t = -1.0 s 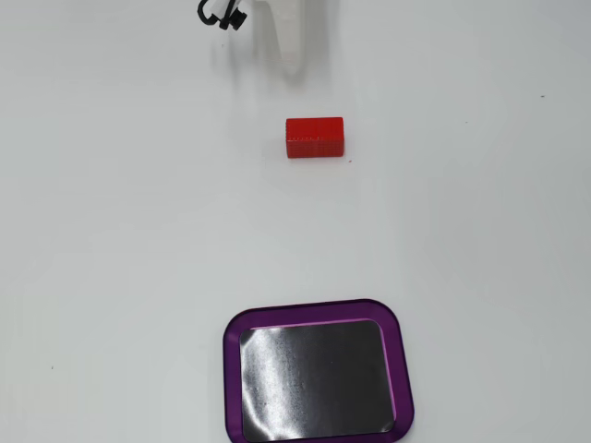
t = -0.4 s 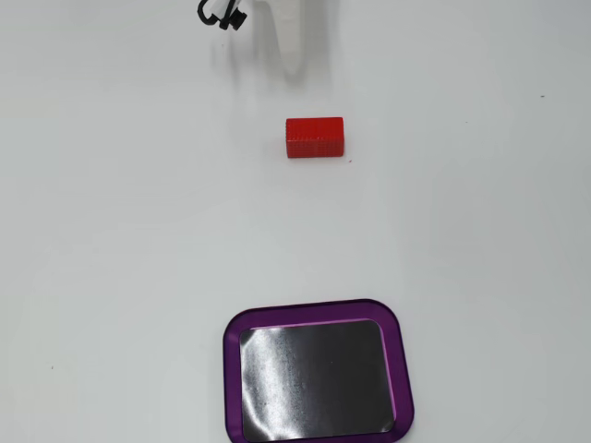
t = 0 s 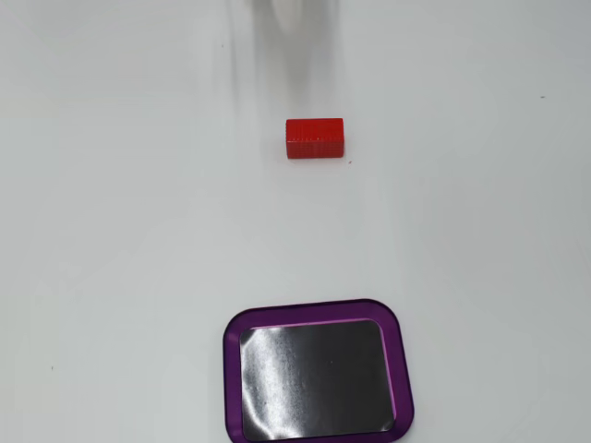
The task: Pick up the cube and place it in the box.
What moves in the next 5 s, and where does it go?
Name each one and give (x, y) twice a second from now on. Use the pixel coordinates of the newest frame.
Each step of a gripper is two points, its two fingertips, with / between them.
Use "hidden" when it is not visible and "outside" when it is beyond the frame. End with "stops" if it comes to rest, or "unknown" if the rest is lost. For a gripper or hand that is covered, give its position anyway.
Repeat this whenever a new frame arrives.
red block: (315, 138) (315, 138) (315, 138) (315, 138) (316, 133) (324, 94) (335, 26) (341, 75) (348, 213) (341, 298) (317, 313)
white robot gripper: (288, 31)/(290, 31) (302, 93)/(302, 88) (304, 126)/(304, 106) (302, 151)/(303, 114) (302, 165)/(303, 119) (307, 118)/(307, 92) (314, 51)/(314, 32) (322, 97)/(321, 76) (326, 237)/(324, 202) (315, 325)/(318, 279) (294, 306)/(302, 264)

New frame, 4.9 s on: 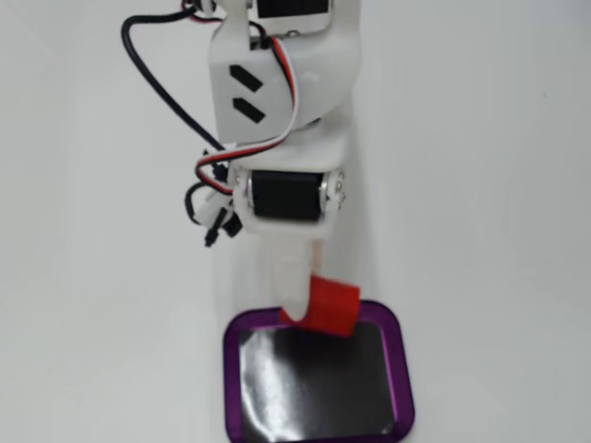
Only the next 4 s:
red block: (321, 305) (300, 345) (292, 361) stops
white robot gripper: (295, 318)/(304, 274) (290, 254)/(293, 221) (284, 124)/(288, 96) (274, 63)/(290, 44) (273, 70)/(292, 58) (280, 70)/(293, 63) (287, 71)/(294, 68) stops

